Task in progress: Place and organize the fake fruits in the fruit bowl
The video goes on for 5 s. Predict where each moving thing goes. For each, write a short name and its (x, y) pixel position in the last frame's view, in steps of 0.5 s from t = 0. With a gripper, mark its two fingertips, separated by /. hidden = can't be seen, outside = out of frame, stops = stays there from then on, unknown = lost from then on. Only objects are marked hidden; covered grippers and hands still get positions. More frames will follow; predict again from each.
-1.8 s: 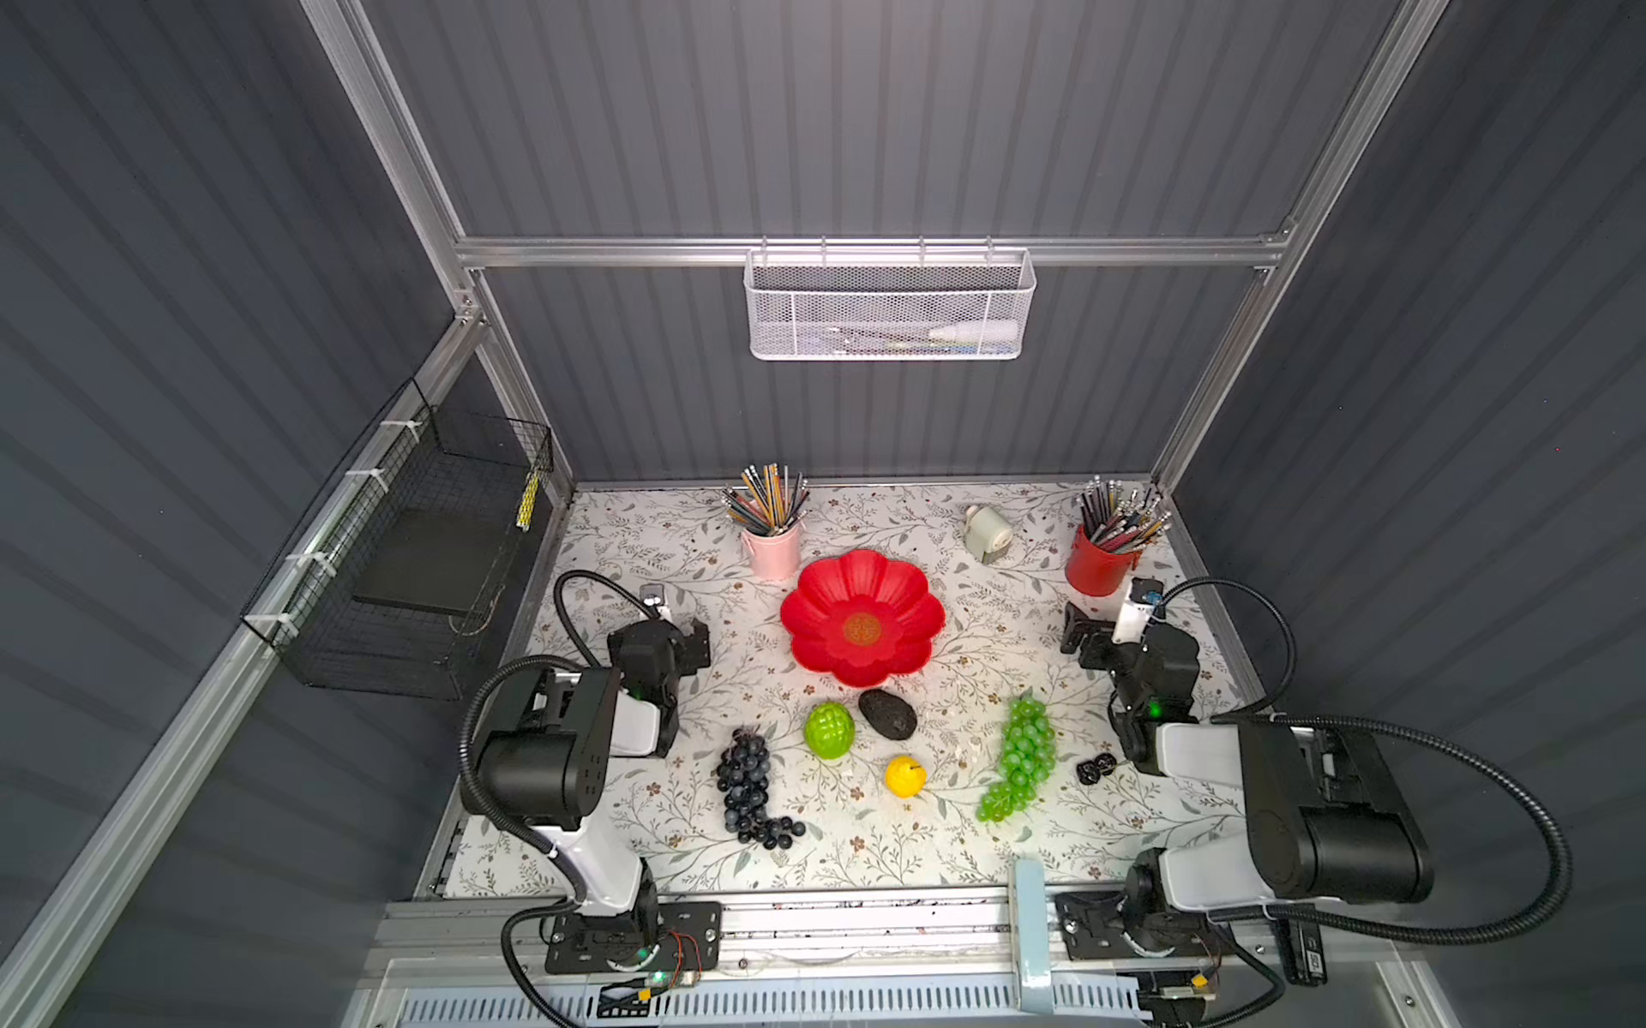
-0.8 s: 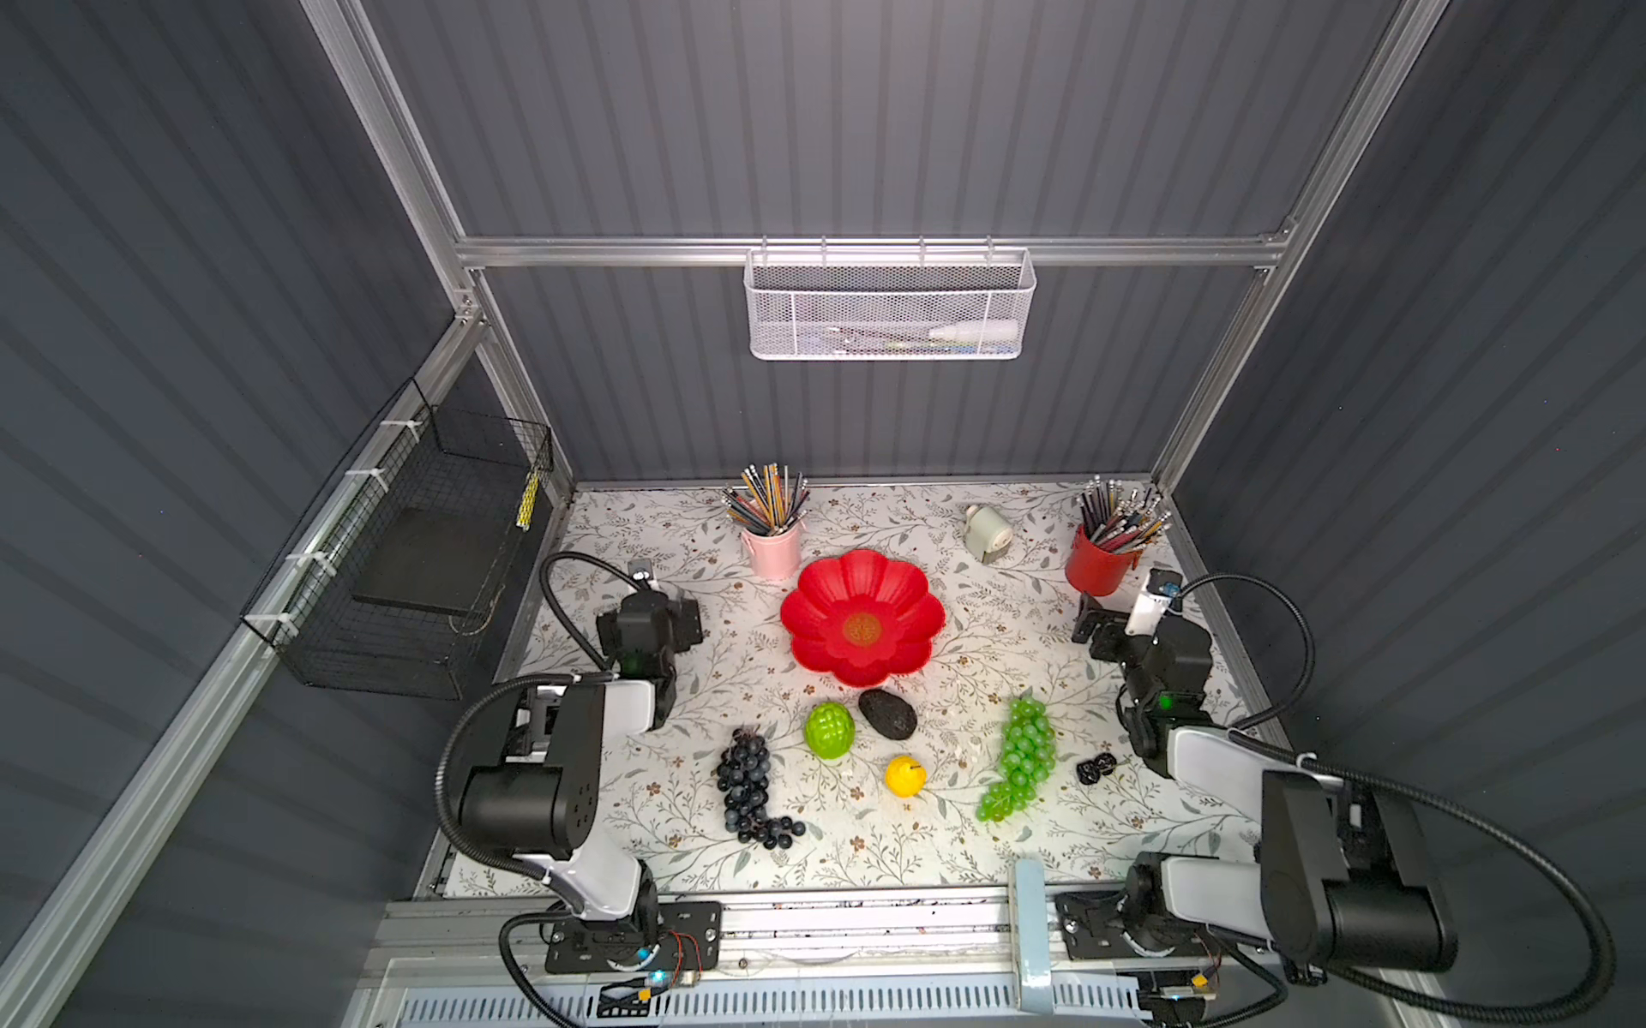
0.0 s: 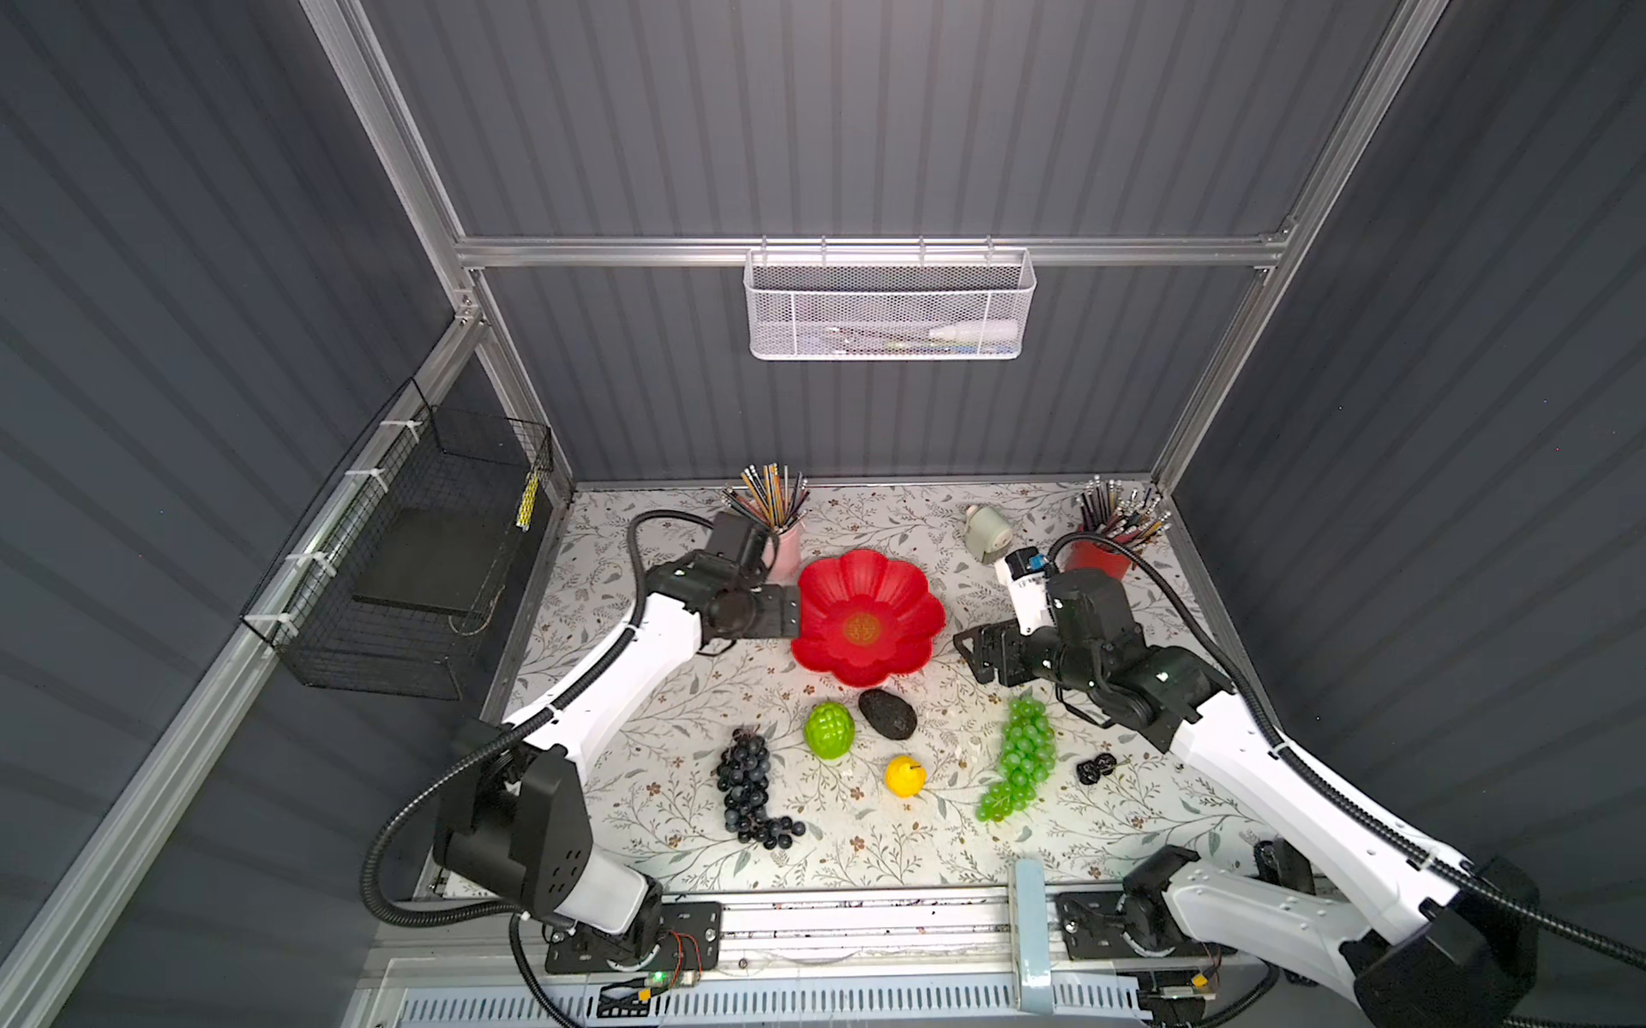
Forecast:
round green fruit: (828, 730) (828, 730) (828, 731) (828, 732) (834, 682) (842, 625) (846, 605) stops
robot's left gripper: (736, 620)/(797, 618) (802, 711)/(860, 724) (803, 730)/(852, 741) (810, 734)/(851, 743) (808, 711)/(849, 717) (821, 607)/(858, 608) (829, 605)/(864, 607) (830, 599)/(870, 602) (825, 595)/(879, 598) (819, 571)/(877, 571) (807, 563)/(867, 561)
robot's right gripper: (956, 639)/(1003, 625) (918, 665)/(961, 646) (916, 663)/(959, 646) (914, 660)/(956, 643) (916, 666)/(955, 649) (911, 686)/(948, 665) (890, 711)/(928, 683) (878, 718)/(914, 688) (872, 720)/(907, 690) (867, 726)/(900, 695) (872, 726)/(893, 705)

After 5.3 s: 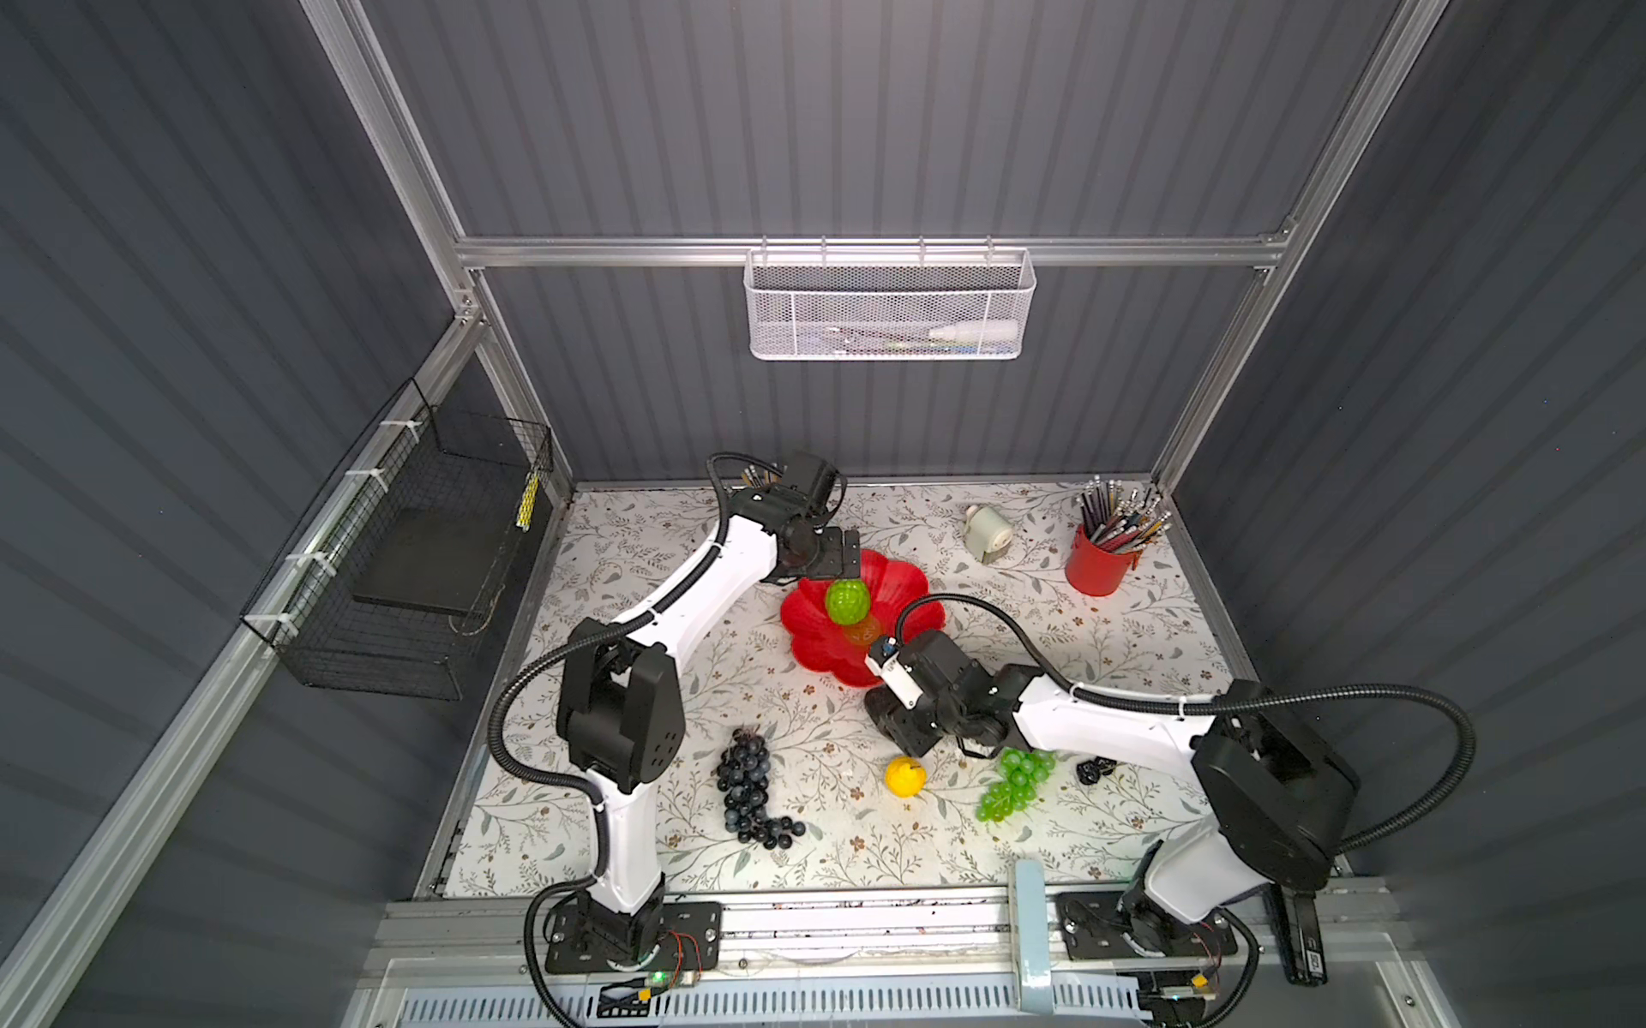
dark avocado: (890, 712) (919, 699) (910, 620) (895, 596) stops
robot's left gripper: (789, 568)/(850, 564) (749, 561)/(812, 553) (744, 565)/(807, 556) (735, 576)/(798, 567) (733, 581)/(797, 572) (732, 581)/(796, 571) (740, 581)/(803, 571) (797, 625)/(856, 622) (878, 738)/(935, 766) (884, 763)/(930, 792) (877, 777)/(906, 795)
robot's right gripper: (879, 724)/(900, 704) (910, 718)/(933, 697) (900, 599)/(925, 586) (876, 602)/(900, 589) (874, 603)/(896, 591) (868, 604)/(895, 591) (870, 587)/(904, 569) (891, 626)/(929, 604) (942, 646)/(989, 633) (969, 628)/(1018, 624) (967, 631)/(1015, 627)

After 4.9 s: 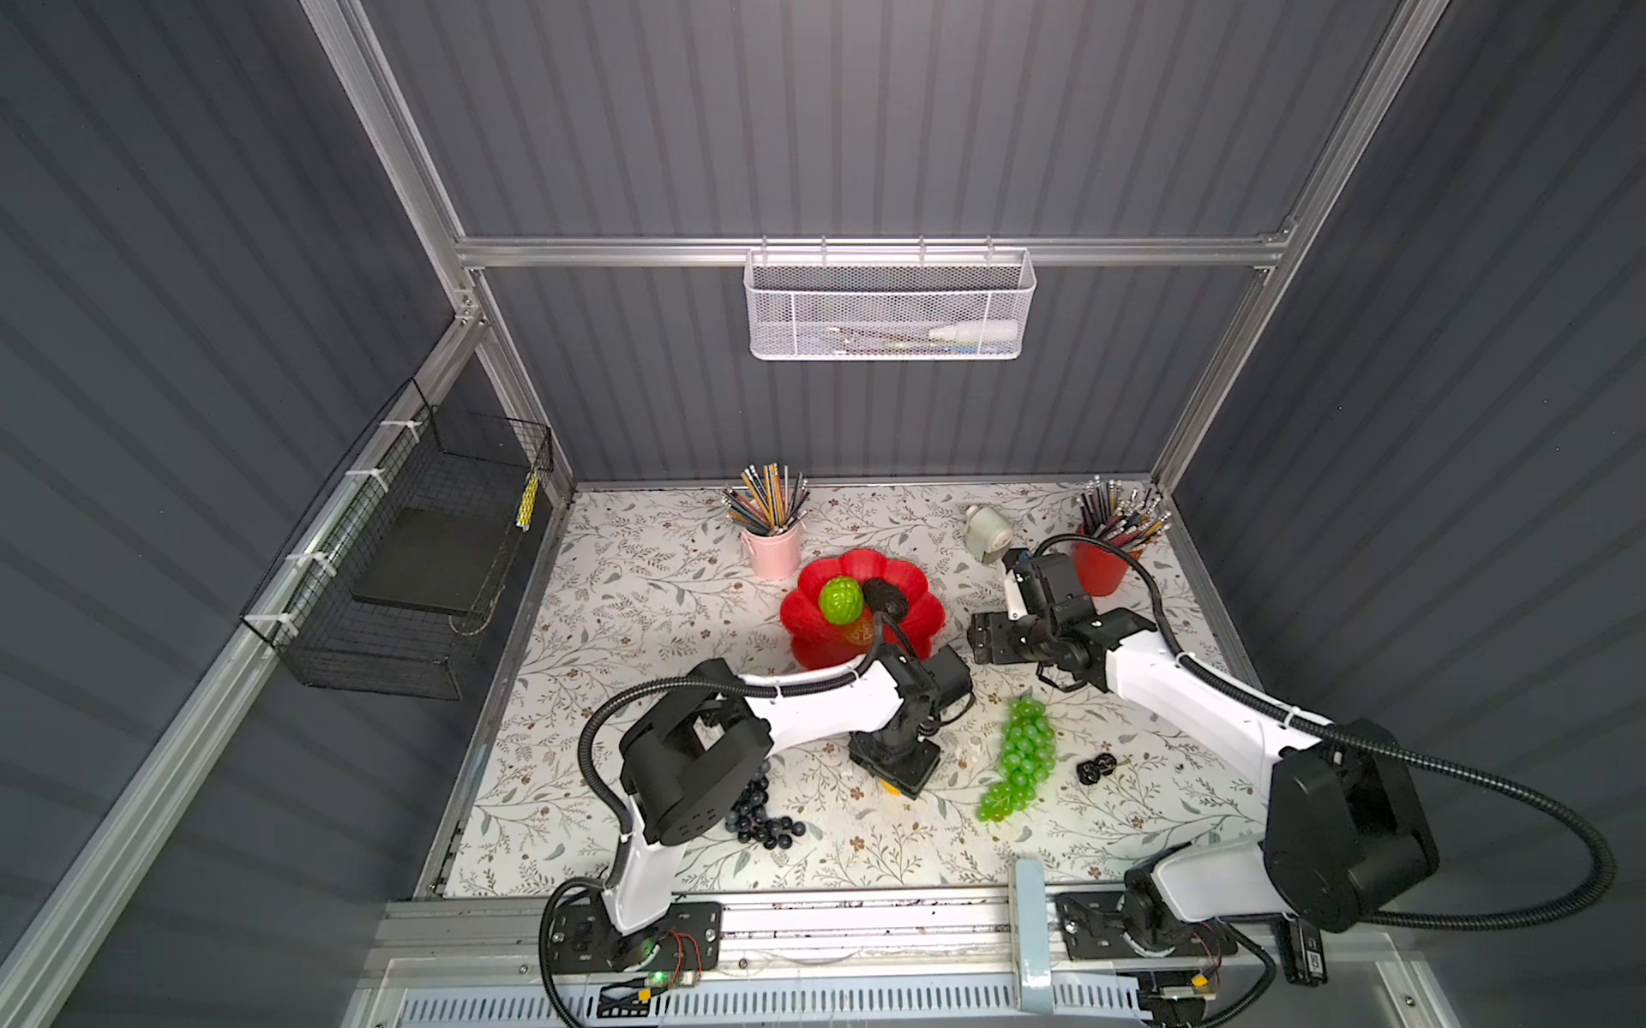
yellow lemon: (898, 774) hidden hidden hidden (856, 625) stops
robot's left gripper: (879, 773)/(913, 795) (873, 757)/(902, 773) (838, 618)/(868, 621) (842, 632)/(870, 634) (852, 640)/(880, 641) (850, 634)/(891, 635) (837, 629)/(886, 631) (816, 629)/(869, 632) (803, 653)/(856, 656) stops
robot's right gripper: (968, 630)/(1016, 626) (966, 631)/(1014, 627) (962, 626)/(1010, 621) (957, 629)/(1002, 623) (956, 631)/(1000, 625) (962, 642)/(1006, 636) (970, 645)/(1015, 638) (996, 681)/(1037, 680) (1013, 696)/(1042, 696) (998, 678)/(1030, 675) (1004, 691)/(1023, 688)

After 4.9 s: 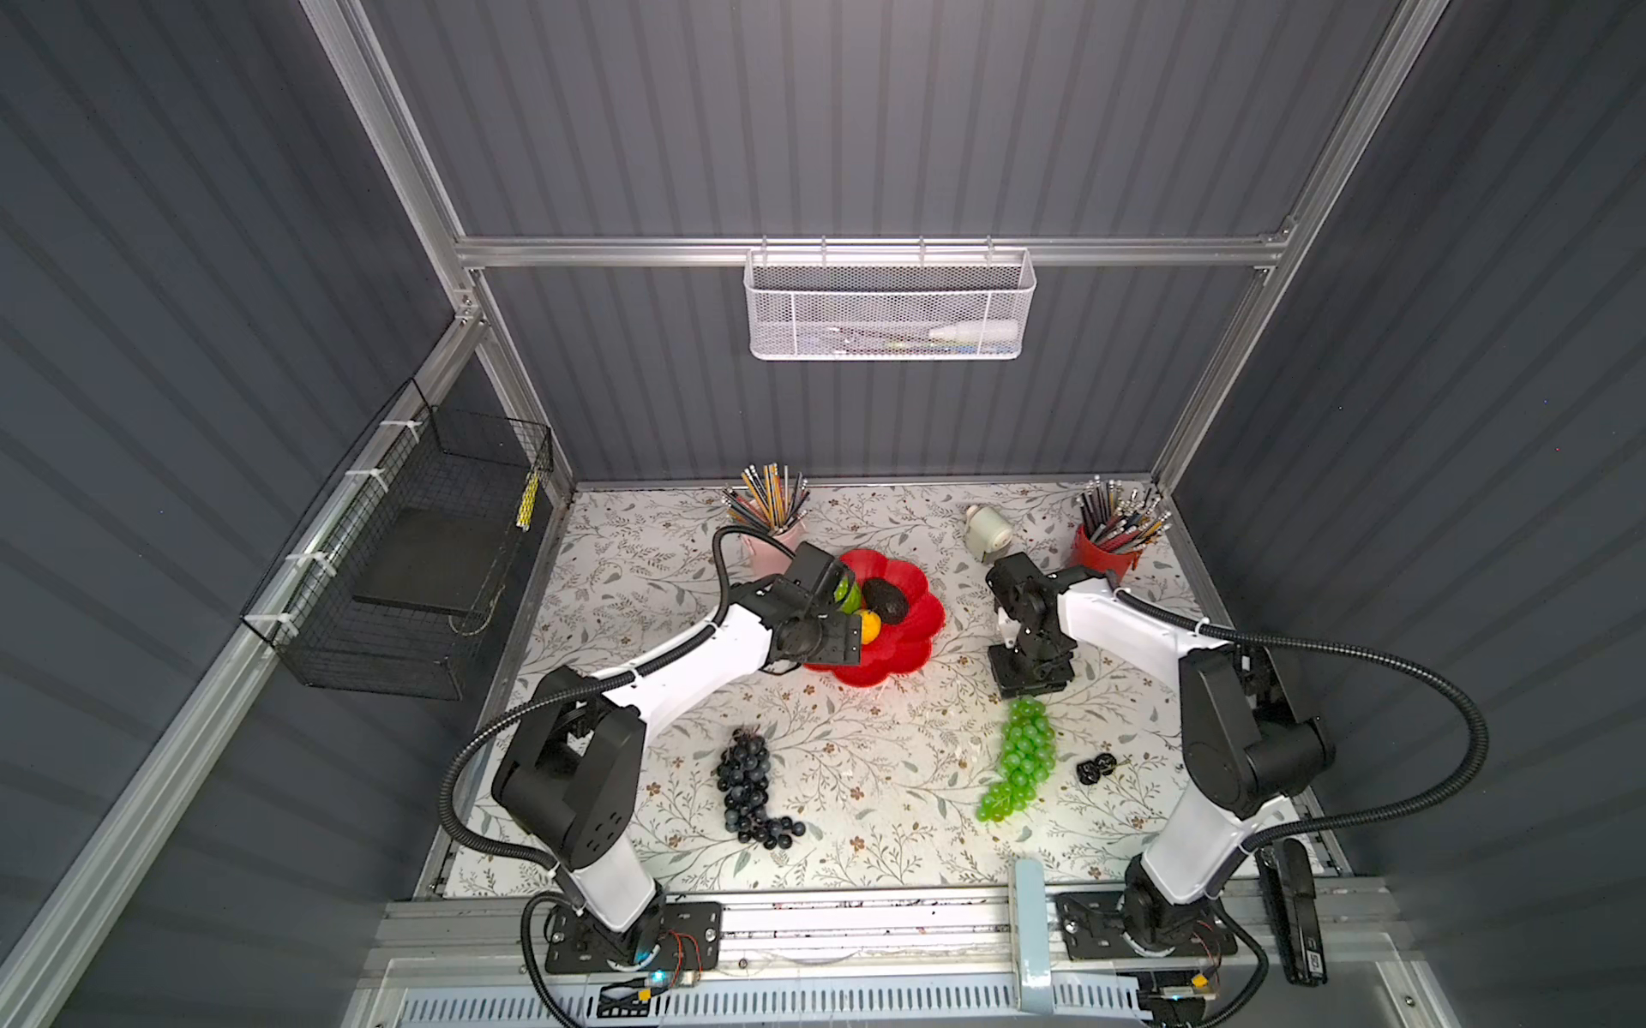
robot's right gripper: (1000, 690)/(1025, 686) (1014, 688)/(1015, 688) (1024, 673)/(1024, 673) (1049, 702)/(1058, 703) (1035, 717)/(1058, 725) (1040, 702)/(1062, 707) (1028, 716)/(1045, 720) (1042, 711)/(1044, 712) (1035, 713)/(1048, 715) (1039, 711)/(1062, 718) (1043, 739)/(1060, 746)

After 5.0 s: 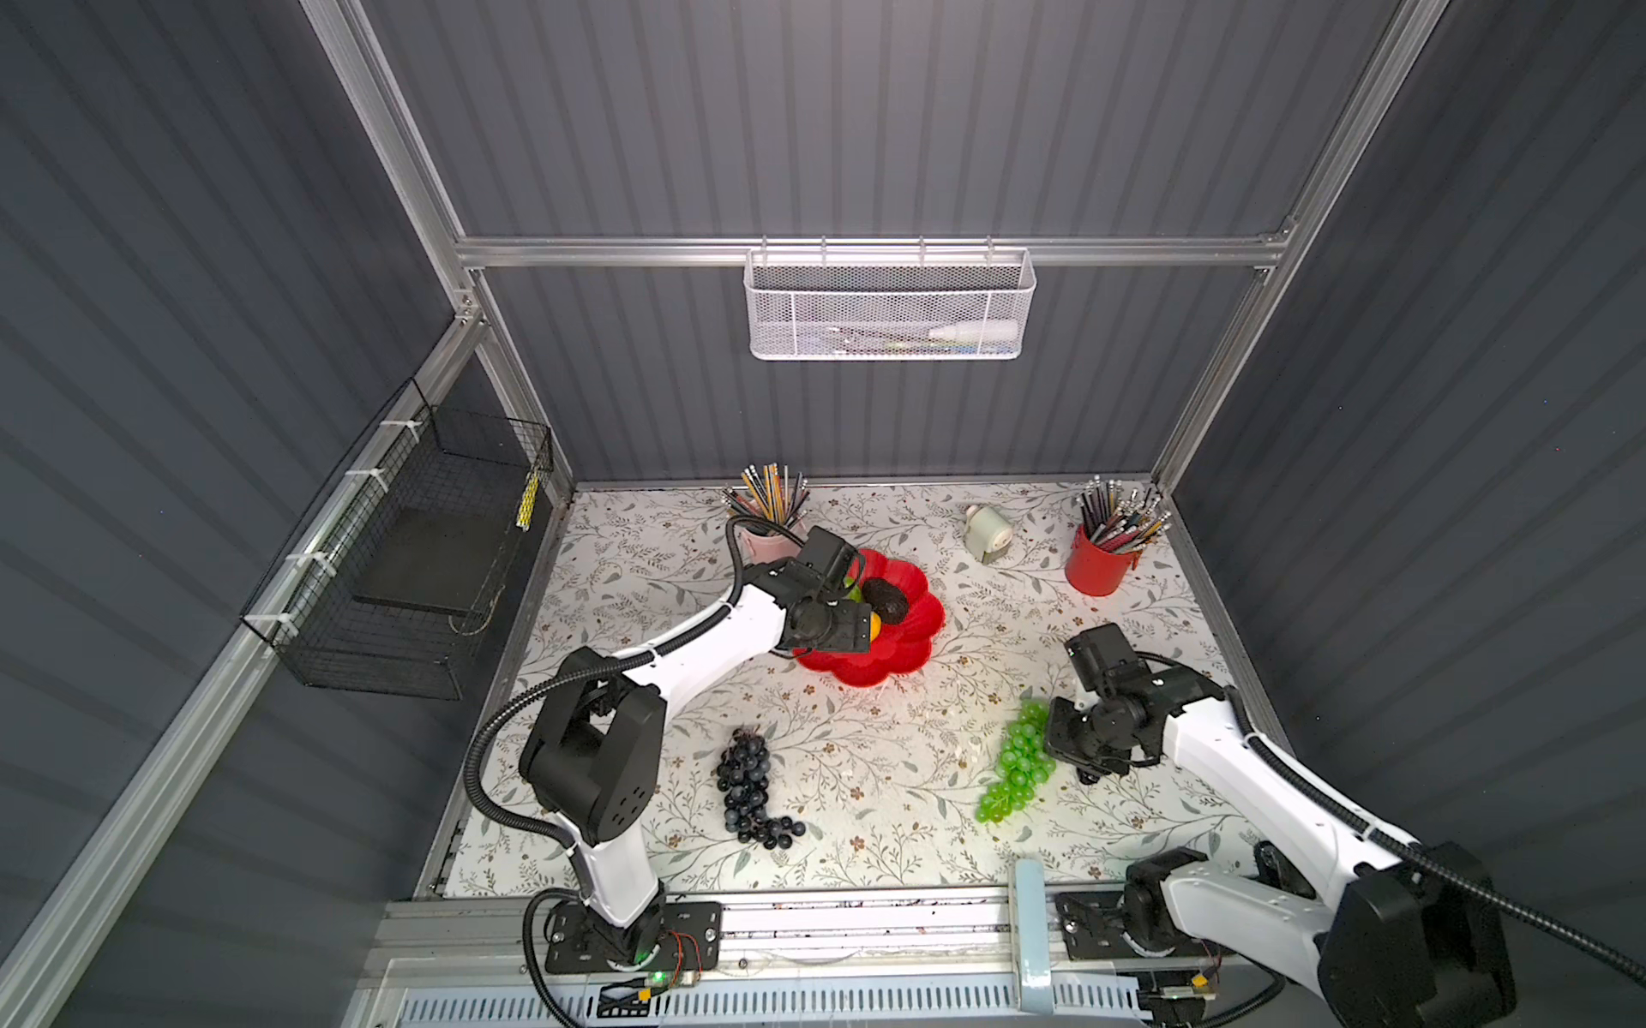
green grape bunch: (1019, 758) (1016, 758) (1016, 756) (1018, 756) (1019, 756) (1017, 756) (1012, 756) (1015, 751) (1018, 728) (1010, 656) (935, 607)
robot's left gripper: (809, 634)/(863, 636) (807, 639)/(861, 641) (807, 639)/(861, 641) (807, 637)/(862, 638) (807, 637)/(863, 638) (808, 637)/(863, 638) (807, 637)/(862, 638) (809, 636)/(863, 637) (809, 636)/(864, 637) (803, 639)/(858, 639) (768, 647)/(826, 641)
robot's right gripper: (1042, 741)/(1060, 748) (1045, 740)/(1064, 747) (1044, 727)/(1044, 727) (1053, 703)/(1054, 703) (1060, 700)/(1060, 700) (1032, 727)/(1061, 737) (1027, 728)/(1036, 731) (1037, 721)/(1038, 721) (1036, 697)/(1037, 697) (1016, 648)/(1017, 648) (941, 596)/(942, 596)

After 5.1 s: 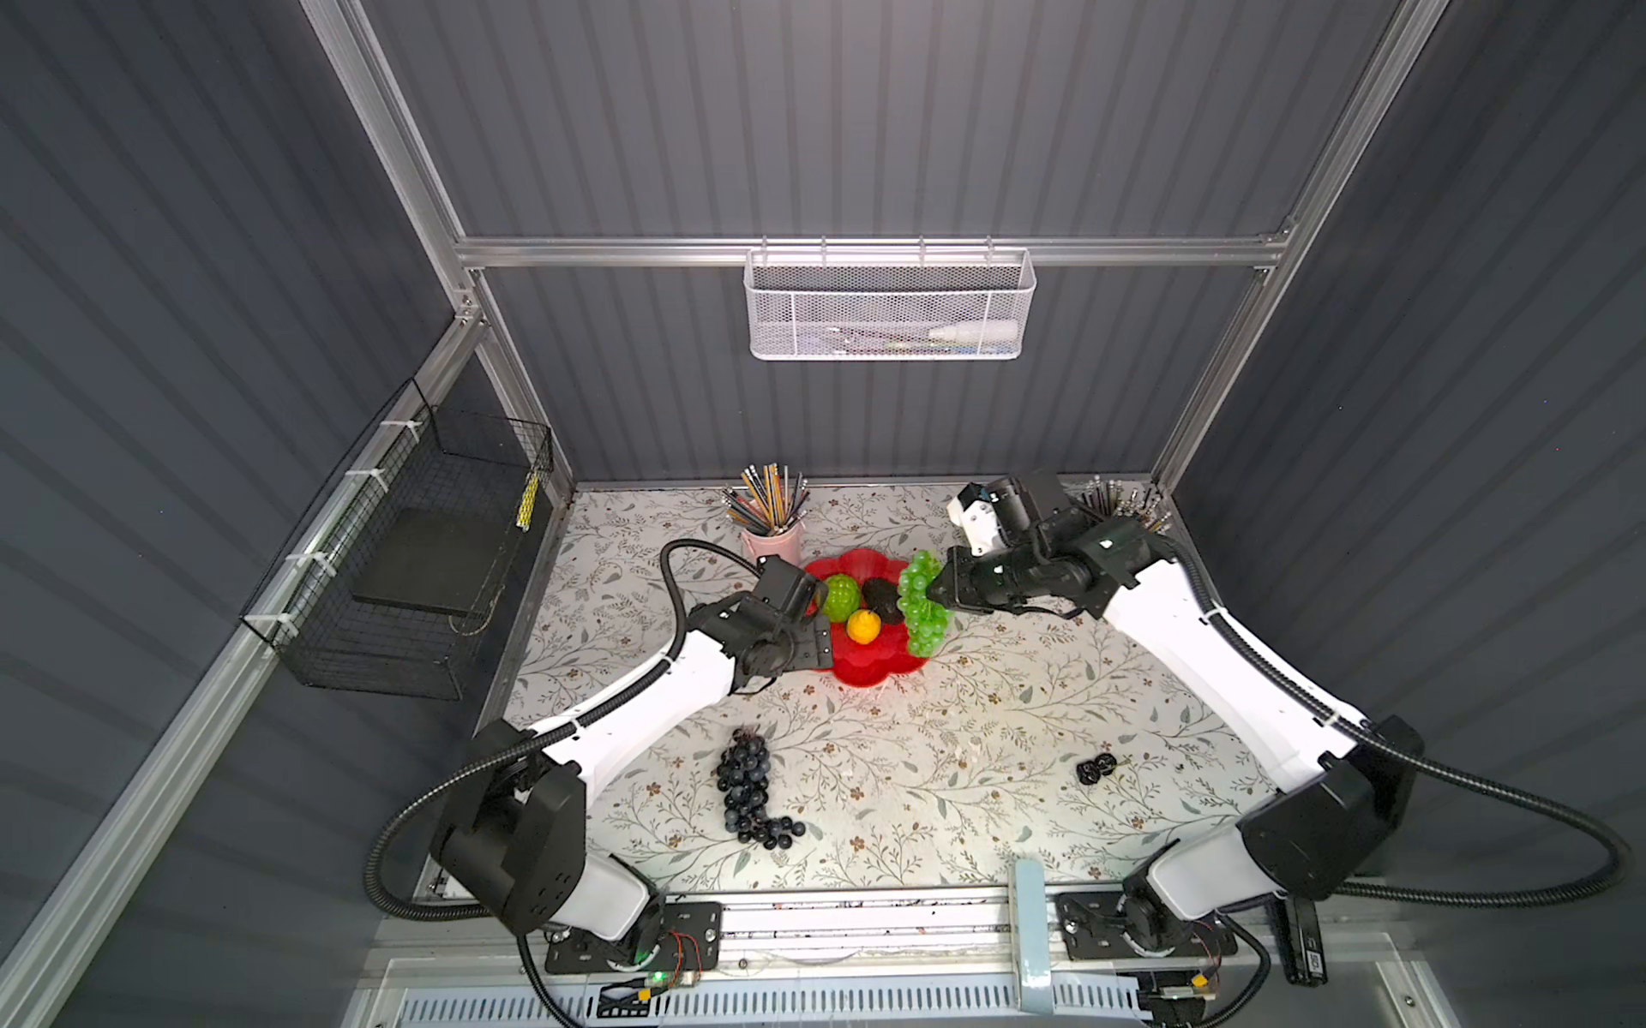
green grape bunch: (923, 601) (846, 596) (841, 619) (867, 632) (883, 637) stops
robot's left gripper: (764, 649)/(822, 642) (750, 655)/(810, 645) (748, 655)/(808, 645) (753, 660)/(812, 651) (759, 655)/(818, 645) (764, 649)/(823, 640) (765, 647)/(825, 639) (760, 669)/(818, 666) (746, 711)/(786, 706) (711, 733)/(744, 714) (732, 735)/(757, 720)
robot's right gripper: (927, 593)/(927, 593) (850, 582)/(851, 582) (841, 607)/(842, 607) (871, 624)/(872, 624) (895, 619)/(895, 620) (901, 618)/(901, 618) (898, 602)/(912, 604) (900, 575)/(915, 576) (892, 576)/(907, 577) (884, 590)/(898, 592) (872, 608)/(885, 609)

